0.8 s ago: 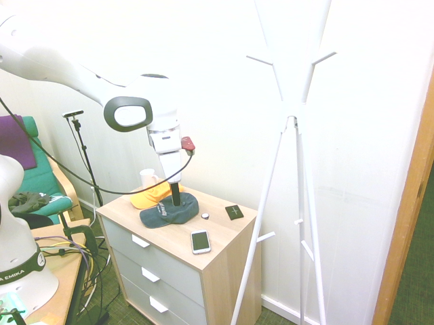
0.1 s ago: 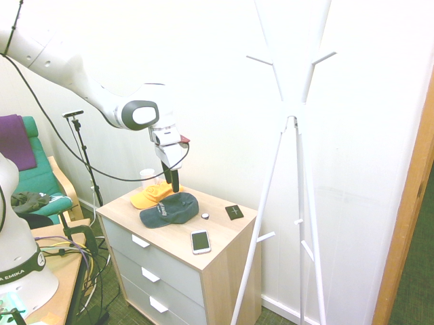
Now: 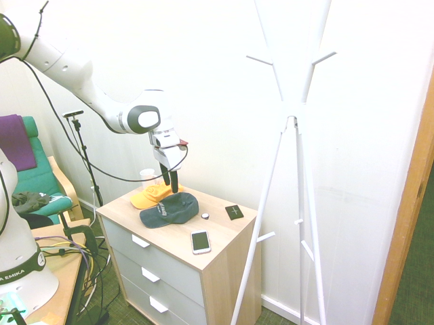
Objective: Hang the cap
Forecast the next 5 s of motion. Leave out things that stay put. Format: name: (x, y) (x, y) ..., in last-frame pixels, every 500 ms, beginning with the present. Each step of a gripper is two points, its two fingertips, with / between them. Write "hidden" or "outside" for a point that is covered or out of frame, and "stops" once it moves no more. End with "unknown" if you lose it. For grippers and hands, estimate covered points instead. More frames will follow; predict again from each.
gripper: (177, 192)/(169, 186) (188, 201)/(178, 197) (195, 213)/(185, 208) (199, 211)/(189, 206) (198, 208)/(191, 205) (196, 209)/(193, 207) (193, 208)/(193, 208) (193, 204)/(192, 204) (192, 205)/(186, 203) (193, 211)/(183, 207) (195, 213)/(185, 209)

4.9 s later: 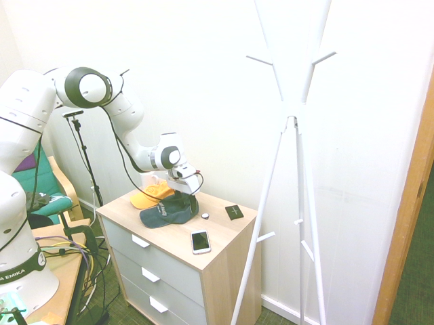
dark teal baseball cap: (171, 210) (171, 210) (171, 210) (172, 209) (185, 192) (191, 149) (190, 91) (200, 64) (220, 74) (237, 103) (242, 110)
gripper: (195, 212)/(185, 208) (194, 213)/(185, 209) (192, 212)/(187, 210) (191, 210)/(190, 210) (183, 183)/(183, 183) (187, 122)/(187, 122) (186, 55)/(186, 55) (188, 3)/(188, 3) (218, 21)/(218, 21) (215, 70)/(215, 70) (212, 75)/(212, 79)

